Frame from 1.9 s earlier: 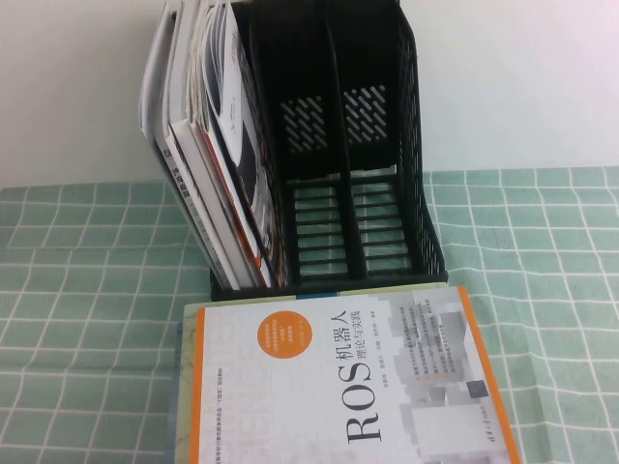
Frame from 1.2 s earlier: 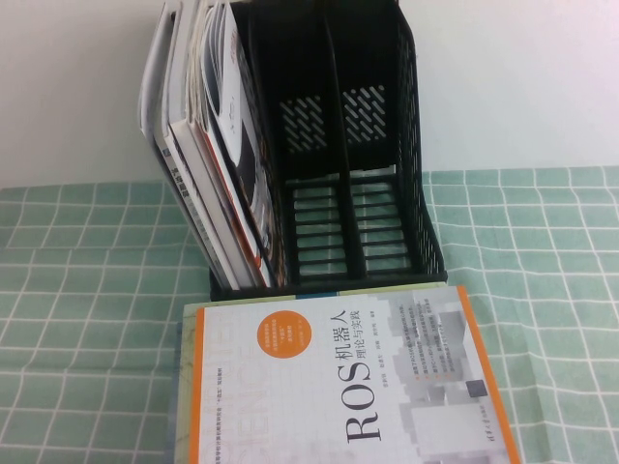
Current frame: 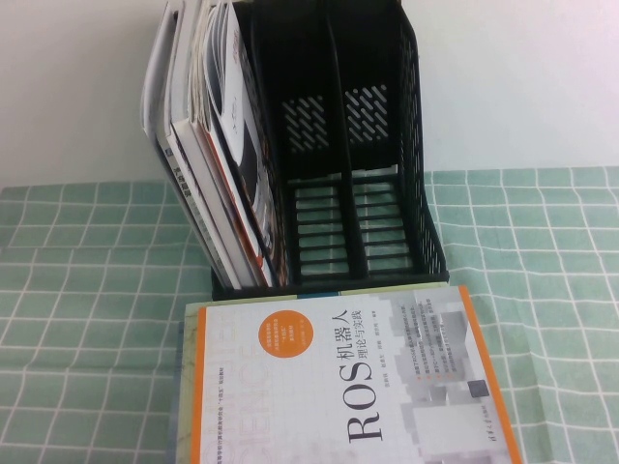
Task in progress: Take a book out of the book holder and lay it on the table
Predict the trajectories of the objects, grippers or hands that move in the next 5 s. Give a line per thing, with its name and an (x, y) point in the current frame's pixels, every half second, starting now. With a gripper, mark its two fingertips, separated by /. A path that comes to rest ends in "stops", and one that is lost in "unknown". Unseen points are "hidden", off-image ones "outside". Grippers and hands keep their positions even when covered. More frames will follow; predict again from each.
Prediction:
robot's left gripper: outside outside outside outside outside outside (96, 204)/(96, 204) (124, 167)/(124, 167) (213, 178)/(213, 178) (298, 132)/(298, 132) (318, 147)/(318, 147)
robot's right gripper: outside outside outside outside outside outside outside (521, 434)/(521, 434) (560, 245)/(560, 245) (561, 187)/(561, 187) outside

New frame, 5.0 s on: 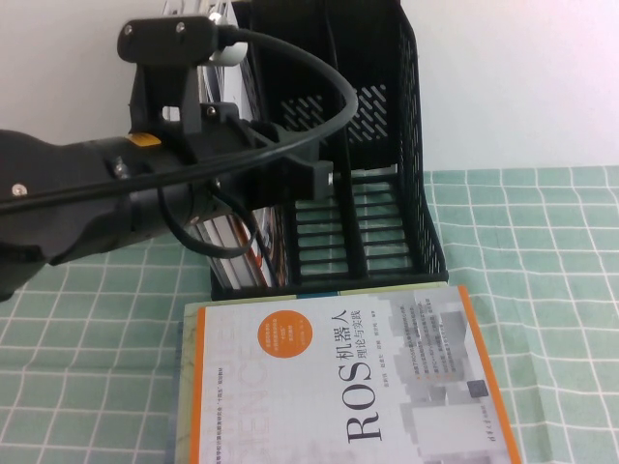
robot's left gripper: (318, 147)/(318, 147) (301, 162)/(301, 162) (282, 153)/(282, 153) (257, 199)/(257, 199) (191, 159)/(192, 159) (228, 149)/(228, 149) (198, 136)/(198, 136) (230, 138)/(230, 138) (231, 135)/(231, 135) (238, 174)/(238, 174) (231, 173)/(231, 173)
robot's right gripper: outside outside (518, 247)/(518, 247) (432, 271)/(433, 270) (419, 281)/(420, 280) (406, 293)/(407, 292) (383, 264)/(384, 263) (342, 205)/(355, 186) (342, 214)/(355, 194) (295, 213)/(309, 193) (258, 201)/(281, 176)

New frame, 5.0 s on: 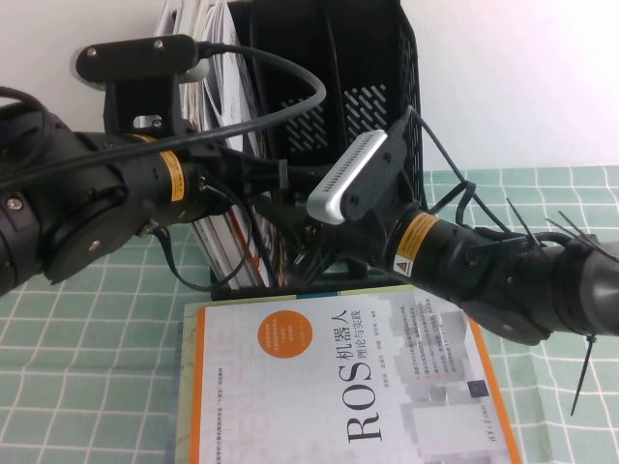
thin white robotics brochure: (251, 145) (251, 145) (251, 145) (253, 143) (260, 114) (286, 53) (369, 10) (303, 84) (339, 0) hidden (614, 184)
robot's left gripper: (231, 173)/(231, 173) (231, 166)/(231, 166) (230, 165)/(230, 165) (232, 162)/(232, 162) (177, 100)/(177, 100) (32, 135)/(32, 135) (46, 265)/(46, 265) (24, 320)/(24, 320) outside outside outside
robot's right gripper: (258, 201)/(281, 176) (251, 216)/(274, 192) (240, 194)/(264, 171) (252, 198)/(265, 186) (266, 151)/(268, 149) (285, 13)/(287, 11) outside outside outside outside outside

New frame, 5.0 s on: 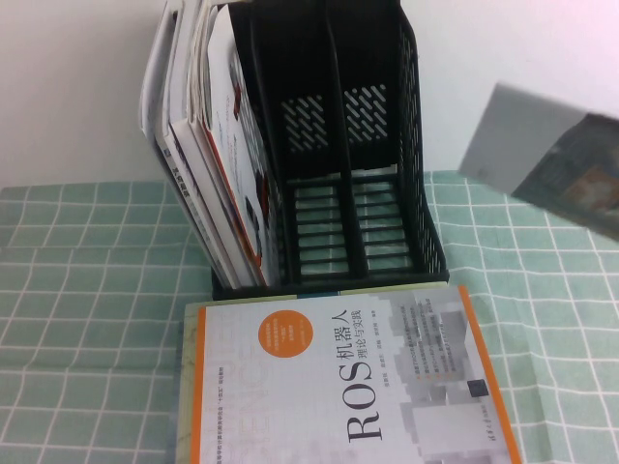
thin white robotics brochure: (614, 184) (514, 226) (414, 267) (314, 309) (321, 345) (328, 370) (334, 386) (336, 393) stops
robot's left gripper: outside outside outside outside outside outside outside outside outside (2, 267)/(3, 267) (148, 299)/(148, 299)
robot's right gripper: outside (429, 246)/(429, 243) (307, 307)/(306, 305) (319, 314)/(319, 311) (311, 371)/(310, 368) (301, 430)/(300, 428) outside/(310, 422) outside/(288, 426) (405, 97)/(405, 95) outside outside

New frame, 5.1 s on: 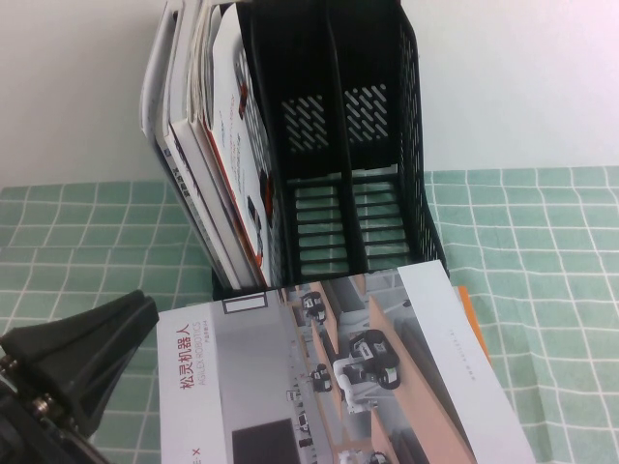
robot's left gripper: (152, 308)/(152, 308) (154, 315)/(154, 315) (151, 327)/(151, 327) (0, 349)/(0, 349) outside outside stops

